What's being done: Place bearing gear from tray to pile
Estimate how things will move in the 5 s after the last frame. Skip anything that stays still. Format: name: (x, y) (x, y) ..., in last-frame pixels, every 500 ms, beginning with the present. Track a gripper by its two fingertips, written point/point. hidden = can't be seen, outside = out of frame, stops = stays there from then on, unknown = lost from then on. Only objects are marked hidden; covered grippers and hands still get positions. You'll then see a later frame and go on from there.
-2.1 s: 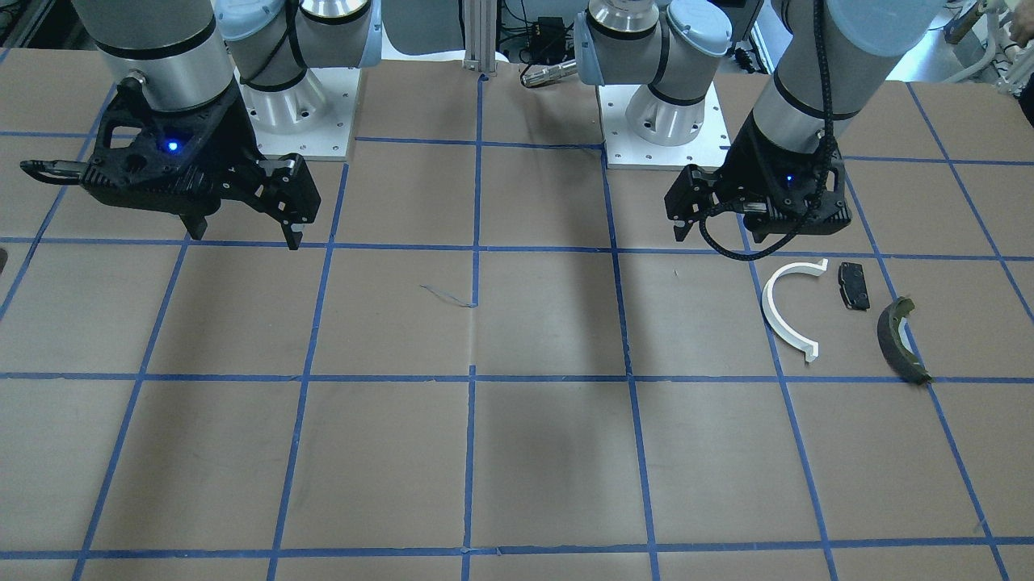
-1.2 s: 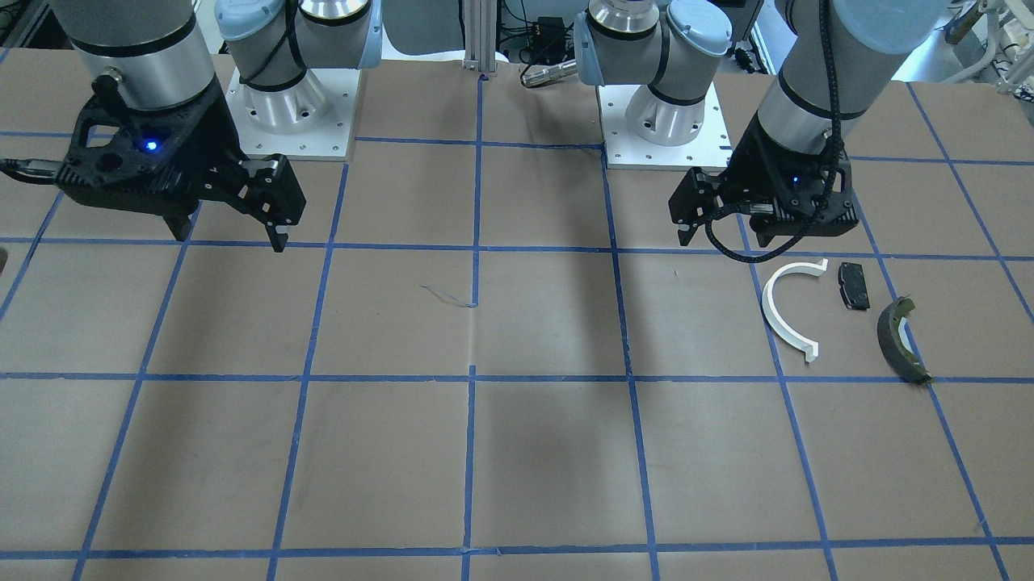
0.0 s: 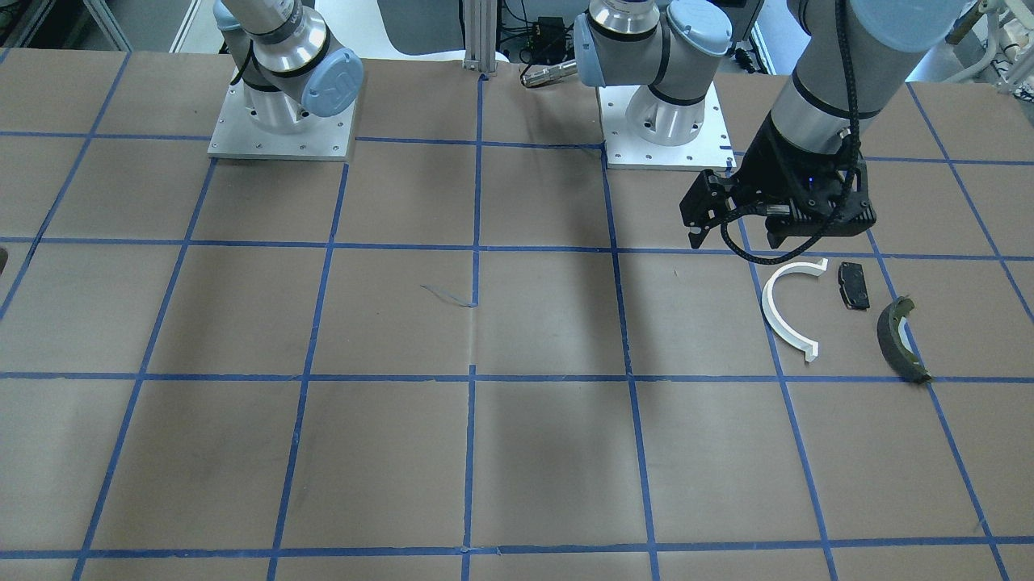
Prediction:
robot's right gripper: outside outside outside outside outside outside outside outside (76, 277)/(56, 282) (264, 287)/(244, 287) (435, 324)/(418, 322)

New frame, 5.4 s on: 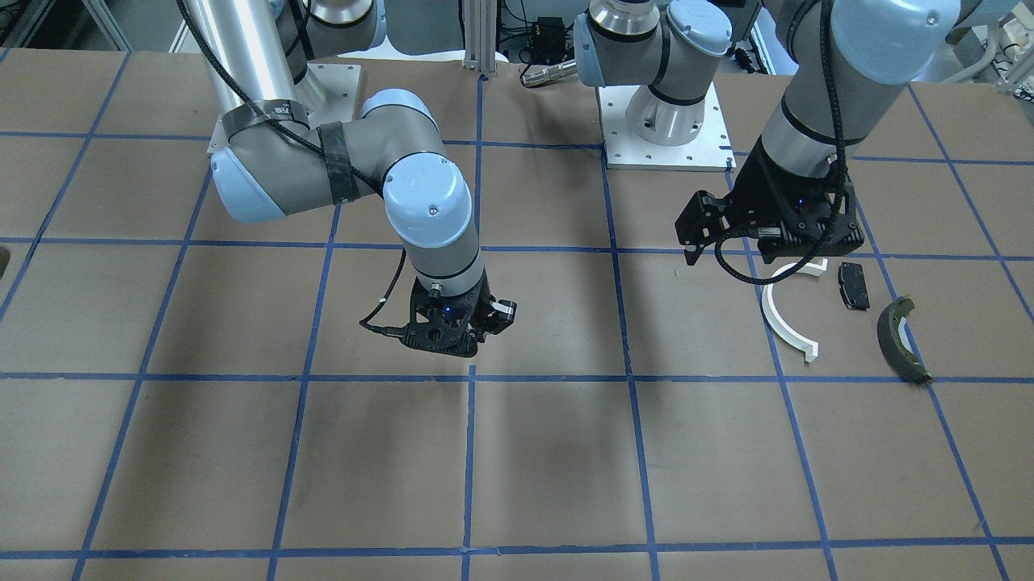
robot's left gripper: (759, 261)/(689, 262) (753, 266)/(684, 266) (739, 275)/(670, 274) (653, 297)/(585, 292) (570, 326)/(508, 317) (530, 352)/(473, 340) (517, 361)/(464, 348) (510, 362)/(469, 352) (506, 361)/(471, 353) (495, 358)/(481, 354) (518, 359)/(504, 356)
robot's right gripper: (482, 336)/(467, 334) (491, 342)/(462, 338) (470, 350)/(407, 345) (356, 342)/(281, 342) (142, 329)/(55, 335) outside outside outside outside outside outside

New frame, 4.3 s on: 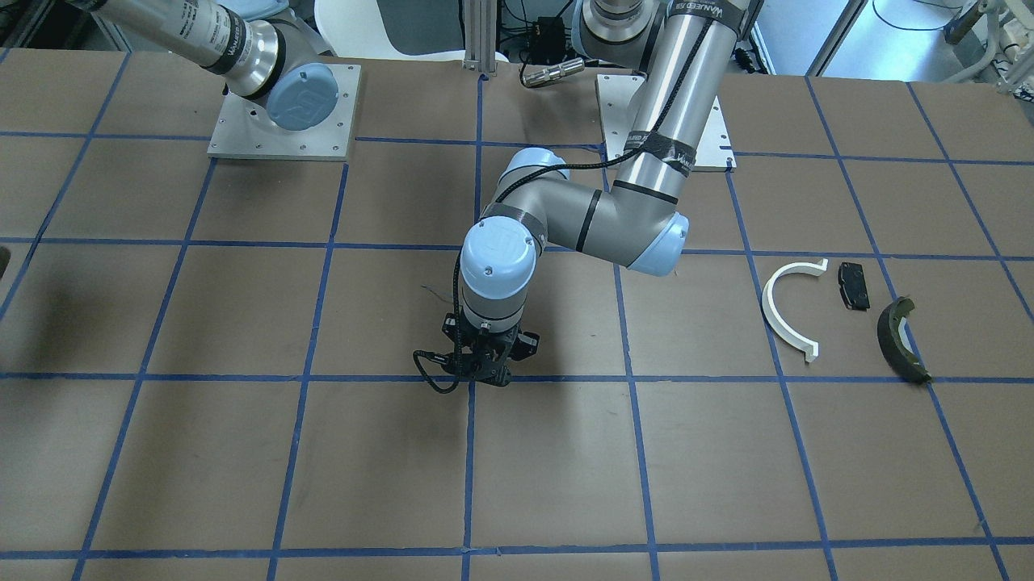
robot's left gripper: (500, 359)/(478, 353) (498, 359)/(484, 356) (585, 366)/(569, 365) (759, 365)/(742, 364) (863, 343)/(847, 343) (866, 336)/(851, 335) (850, 332)/(836, 331) (834, 326)/(821, 325) (850, 325)/(809, 322) (890, 346)/(830, 343) (798, 365)/(733, 368)
robot's right gripper: outside outside outside outside (36, 317)/(14, 320) (321, 338)/(303, 336) (478, 350)/(463, 346) (503, 343)/(481, 338) (470, 356)/(409, 344) (288, 312)/(208, 302) (242, 239)/(153, 233)

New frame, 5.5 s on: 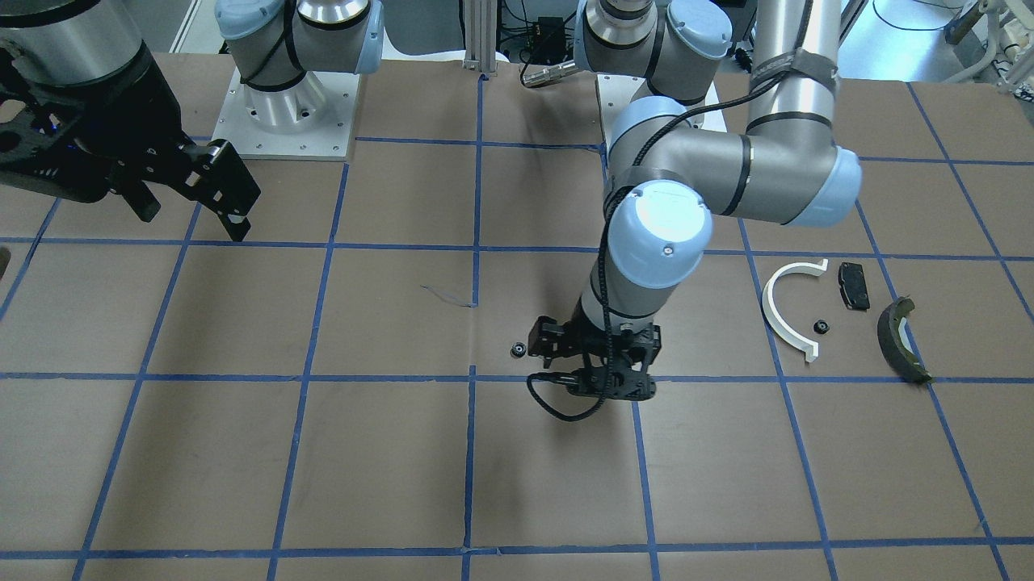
robot's left gripper: (615, 367)/(551, 362) (550, 354)/(492, 345) (545, 354)/(490, 346) (542, 351)/(491, 343) (539, 350)/(494, 343) (527, 350)/(505, 347) (527, 352)/(512, 350) (609, 353)/(593, 352) (782, 346)/(765, 345) (876, 327)/(861, 325) (878, 336)/(864, 334)

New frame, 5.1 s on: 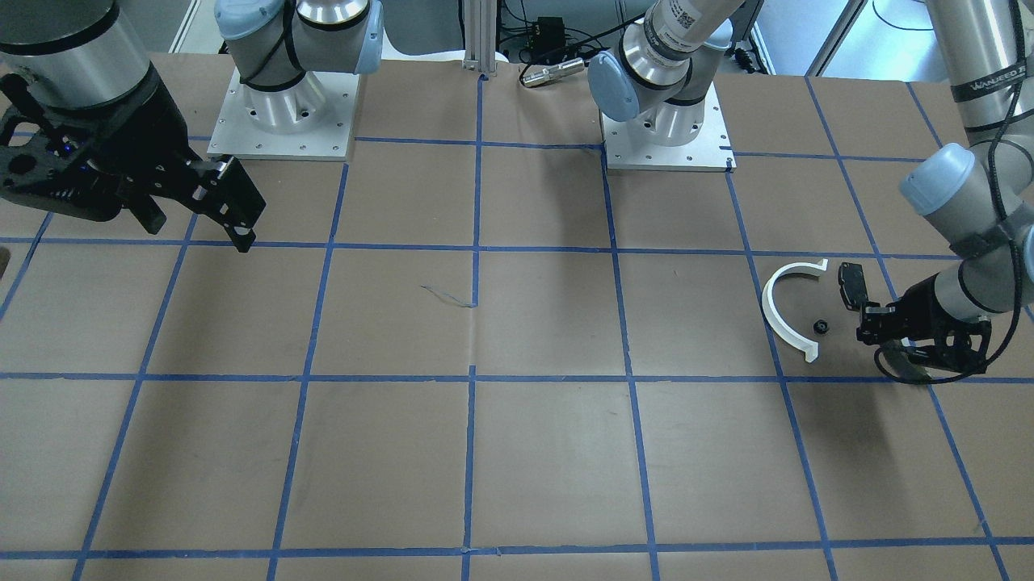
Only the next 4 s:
robot's left gripper: (873, 338)/(858, 335) (850, 337)/(837, 334) (845, 335)/(832, 333) (863, 335)/(826, 328) (898, 332)/(856, 326) (894, 319)/(838, 314) (816, 268)/(741, 261) (730, 244)/(656, 243) (742, 233)/(666, 232)

